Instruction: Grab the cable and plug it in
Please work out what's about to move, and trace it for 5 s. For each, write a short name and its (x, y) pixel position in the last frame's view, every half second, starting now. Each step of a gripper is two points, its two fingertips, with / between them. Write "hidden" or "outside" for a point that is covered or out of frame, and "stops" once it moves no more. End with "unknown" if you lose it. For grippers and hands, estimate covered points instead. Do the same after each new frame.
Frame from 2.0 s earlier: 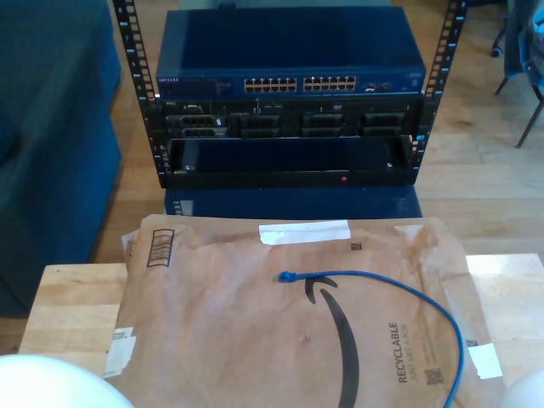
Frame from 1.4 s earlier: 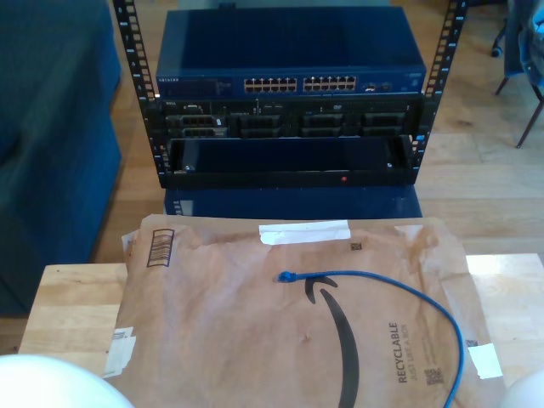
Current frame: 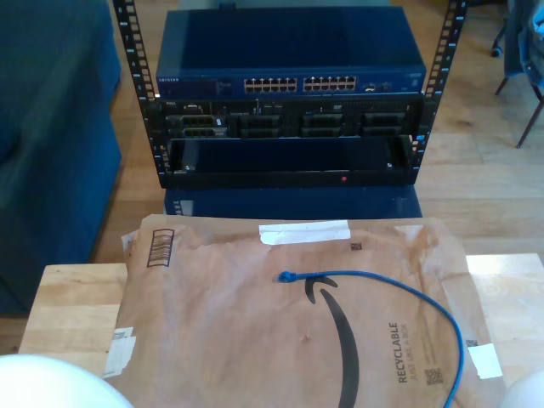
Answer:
blue ethernet cable: (423, 299) (423, 299) (423, 299) (423, 299) (423, 299) (423, 299) (423, 299) (423, 301) (421, 306) (428, 306) (470, 290)
robot's left gripper: outside outside outside outside (14, 405)/(38, 355) (77, 380)/(92, 336) (87, 374)/(100, 331) (87, 375)/(100, 332) (87, 376)/(101, 333) (88, 373)/(101, 330) (167, 325)/(175, 283)
robot's right gripper: outside outside outside outside (424, 256)/(432, 309) (316, 261)/(323, 307) (302, 256)/(307, 298) (304, 258)/(301, 297) (305, 265)/(301, 295) (303, 277)/(303, 281) (347, 227)/(347, 231)

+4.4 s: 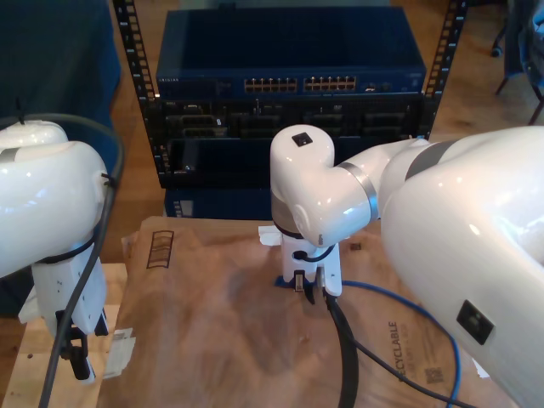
blue ethernet cable: (420, 309) (462, 293) (504, 277) (518, 262) (512, 251) (508, 250) (507, 252) stops
robot's left gripper: (88, 373)/(101, 330) (141, 330)/(148, 288) (244, 249)/(248, 206) (266, 209)/(272, 161) (324, 143)/(331, 91) (330, 136)/(339, 84) (329, 113)/(334, 74) (327, 105)/(330, 84) (330, 109)/(332, 94) (343, 105)/(345, 98) (323, 104)/(325, 93)
robot's right gripper: (303, 280)/(303, 284) (333, 242)/(332, 246) (392, 201)/(392, 206) (406, 163)/(405, 168) (393, 107)/(392, 112) (378, 107)/(377, 112) (369, 125)/(369, 131) stops

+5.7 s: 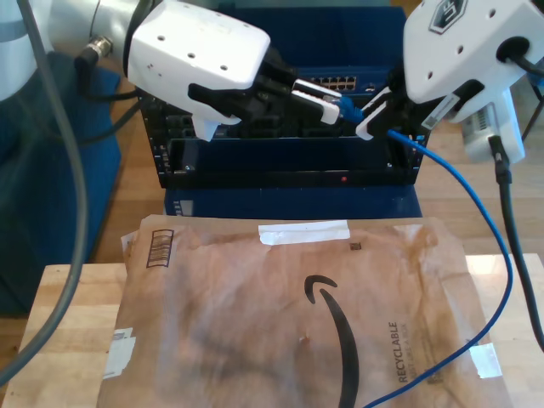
blue ethernet cable: (506, 255) (502, 255) (503, 257) (496, 251) (489, 246) (481, 240) (471, 236) (461, 231) (454, 231) (456, 233) (462, 231)
robot's left gripper: (327, 111)/(328, 105) (327, 107)/(328, 101) (315, 105)/(317, 101) (295, 100)/(298, 98) (276, 73)/(281, 73) (263, 51)/(269, 51) (256, 37)/(263, 38) (253, 38)/(261, 39) (253, 42)/(261, 43) (251, 45)/(259, 47) (249, 46)/(257, 47)
robot's right gripper: (366, 123)/(366, 128) (377, 84)/(378, 136) (383, 40)/(391, 121) outside/(416, 67) outside/(365, 84) outside/(326, 90) outside/(305, 92) outside/(300, 63) (295, 4)/(291, 64) (285, 14)/(282, 61) (279, 25)/(277, 58)

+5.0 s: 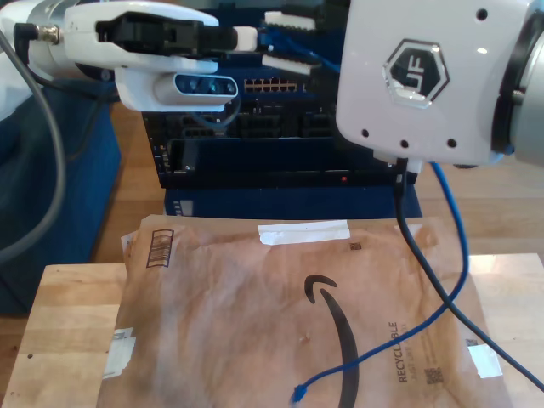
blue ethernet cable: (462, 231) (487, 222) (500, 198) (536, 174) hidden hidden hidden hidden hidden (510, 280) (502, 293)
robot's left gripper: (249, 46)/(257, 47) (229, 38)/(260, 44) outside (137, 90)/(152, 86) outside outside outside outside outside stops
robot's right gripper: (279, 25)/(277, 58) (277, 34)/(276, 48) (273, 21)/(272, 35) (404, 91)/(403, 101) (465, 199)/(465, 207) (484, 220)/(484, 227) (480, 241)/(480, 248) (460, 284)/(460, 291) (413, 251)/(413, 258) (386, 181)/(385, 188) (393, 201)/(392, 208)

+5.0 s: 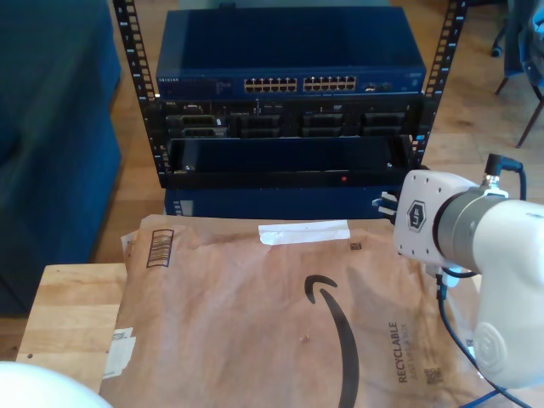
blue ethernet cable: (502, 293) (497, 293) (480, 280) (470, 263) (454, 249) (445, 239) (438, 231) (434, 224) stops
robot's right gripper: (393, 201)/(392, 208) (384, 200)/(383, 207) (381, 166)/(379, 172) (374, 132)/(372, 138) (377, 126)/(376, 131) (360, 119)/(359, 123) (358, 102)/(357, 107) (356, 101)/(356, 105) (354, 94)/(354, 98) stops

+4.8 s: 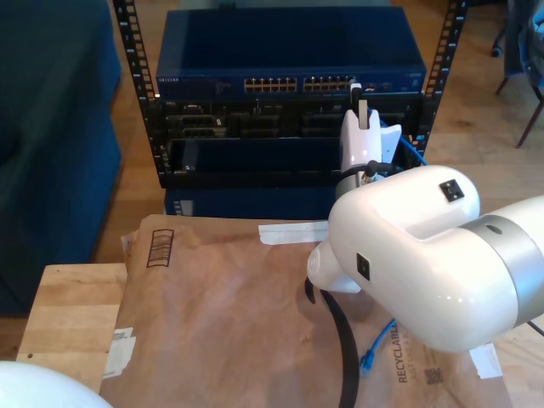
blue ethernet cable: (434, 221) (433, 220) (432, 220) (432, 219) (431, 219) (431, 218) (430, 217) (429, 216) (428, 214) (425, 221) (419, 228)
robot's right gripper: (355, 93)/(354, 97) (353, 92)/(353, 96) (352, 91)/(351, 95) (352, 93)/(352, 97) (354, 94)/(353, 98) (355, 92)/(354, 96) (350, 90)/(350, 94) (347, 88)/(347, 92) (350, 87)/(349, 97) (353, 100)/(352, 124) (409, 113)/(406, 167)

